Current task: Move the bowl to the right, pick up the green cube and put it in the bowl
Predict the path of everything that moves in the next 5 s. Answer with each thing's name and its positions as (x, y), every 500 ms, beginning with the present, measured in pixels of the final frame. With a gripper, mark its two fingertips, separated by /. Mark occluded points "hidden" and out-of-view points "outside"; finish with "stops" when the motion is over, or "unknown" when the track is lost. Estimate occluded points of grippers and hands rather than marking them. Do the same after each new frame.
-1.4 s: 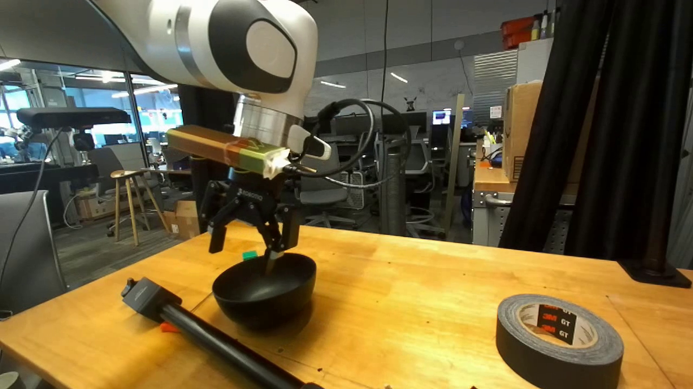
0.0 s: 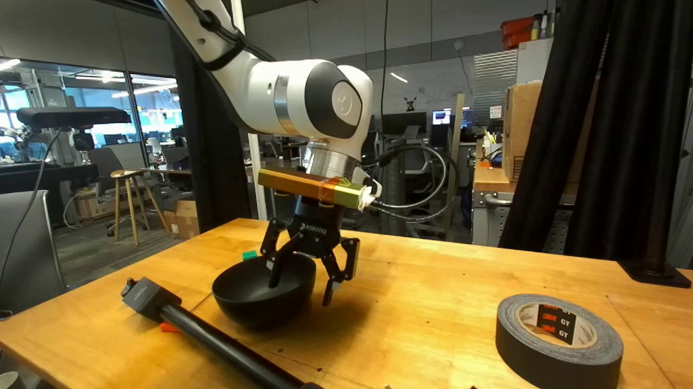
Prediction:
black bowl: (264, 291) (267, 292) (293, 291) (353, 276) (392, 285) (402, 295) stops
gripper: (324, 303)/(274, 286) (315, 313)/(292, 305) (340, 294)/(337, 293) (409, 277)/(405, 276) (448, 289)/(444, 288) (455, 310)/(446, 307) (461, 312)/(440, 304) (461, 312)/(440, 304) (465, 312)/(427, 297) (433, 266)/(381, 258) (356, 247)/(312, 249)

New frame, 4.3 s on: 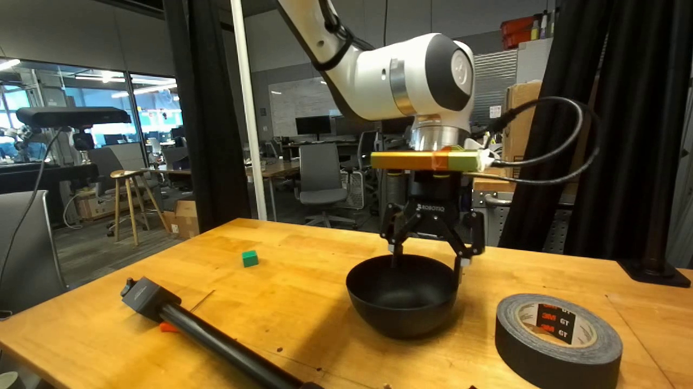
gripper: (454, 285)/(399, 271) (378, 245)/(333, 246) (329, 255)/(286, 260) (315, 264)/(272, 266) (297, 255)/(255, 254) (269, 256)/(227, 258) (272, 248)/(230, 252) (277, 240)/(238, 244) (275, 251)/(238, 254) (279, 254)/(242, 257) (273, 258)/(244, 260)

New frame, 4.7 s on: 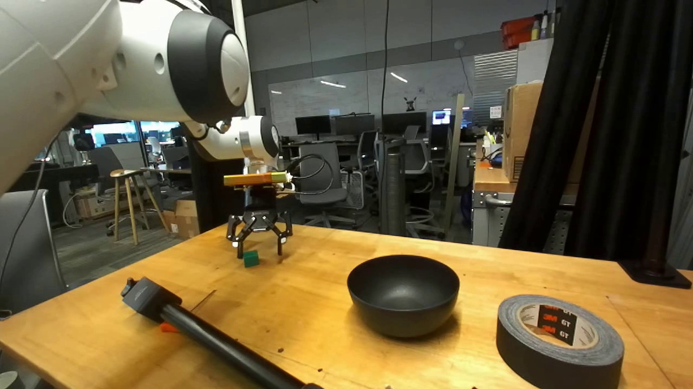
green cube: (250, 258) (255, 258) (260, 257) (286, 238) (321, 216) (383, 208) (401, 236) (392, 277) stops
gripper: (278, 254)/(242, 257) (270, 260)/(248, 262) (268, 261)/(254, 262) (285, 249)/(270, 250) (329, 219)/(314, 220) (400, 209)/(382, 210) (411, 244)/(391, 242) (402, 291)/(379, 286) stops

